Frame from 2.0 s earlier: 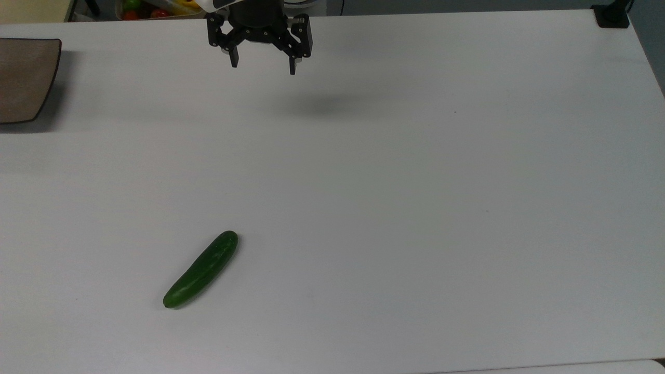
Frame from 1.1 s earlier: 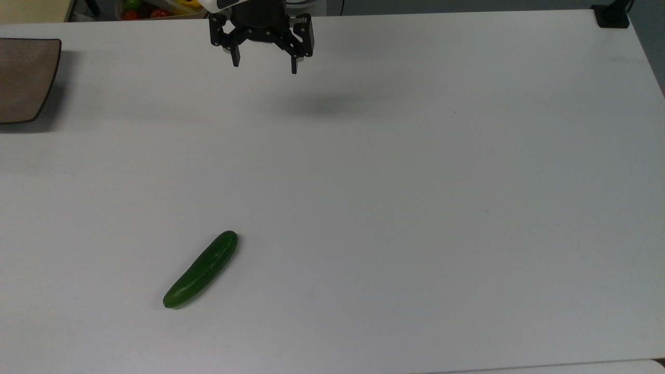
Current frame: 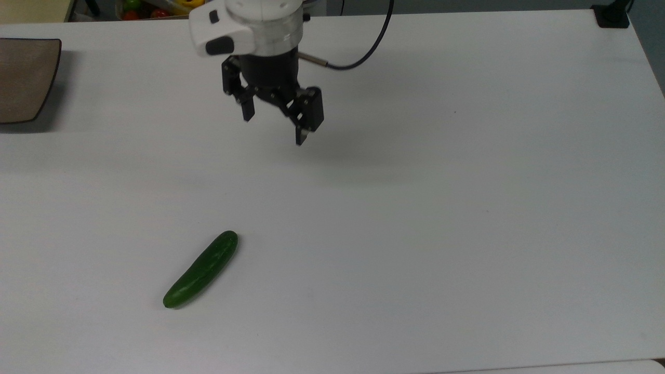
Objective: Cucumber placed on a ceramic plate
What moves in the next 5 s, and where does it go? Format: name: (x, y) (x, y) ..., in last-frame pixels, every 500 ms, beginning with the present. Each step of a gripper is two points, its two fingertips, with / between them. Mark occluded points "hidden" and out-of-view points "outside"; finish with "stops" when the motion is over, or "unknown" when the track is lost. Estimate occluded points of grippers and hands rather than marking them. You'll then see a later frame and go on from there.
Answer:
green cucumber: (202, 270) (202, 270) (202, 270) (202, 270) (199, 269) (195, 268) (166, 263) (128, 221) (104, 163) (61, 117) (24, 83)
gripper: (250, 117)/(299, 138) (224, 168)/(266, 198) (201, 211)/(236, 246) (188, 239)/(221, 272) (186, 247)/(219, 278) (191, 258)/(208, 274) (166, 254)/(183, 271) (130, 212)/(149, 229) (111, 153)/(131, 169) (56, 103)/(79, 118) (12, 65)/(36, 78)

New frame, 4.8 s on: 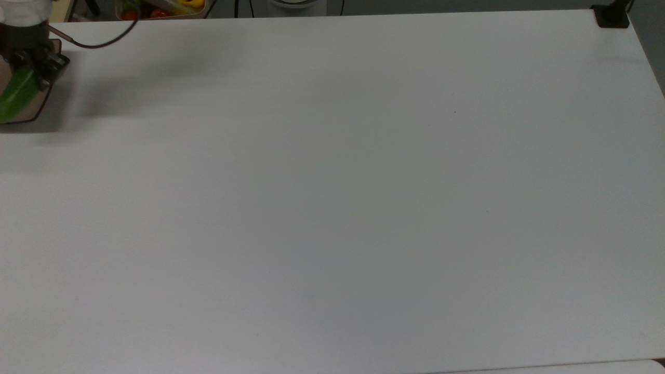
green cucumber: (24, 86) (24, 75) (27, 79) hidden (11, 80) (22, 81) stops
gripper: (19, 74)/(43, 87) (15, 59)/(38, 70) (20, 70)/(42, 80) (7, 61)/(50, 83) outside/(39, 82) (22, 53)/(61, 76) (97, 33)/(140, 49) (186, 51)/(234, 64) (229, 45)/(282, 57) (252, 47)/(306, 55) (252, 50)/(307, 53)

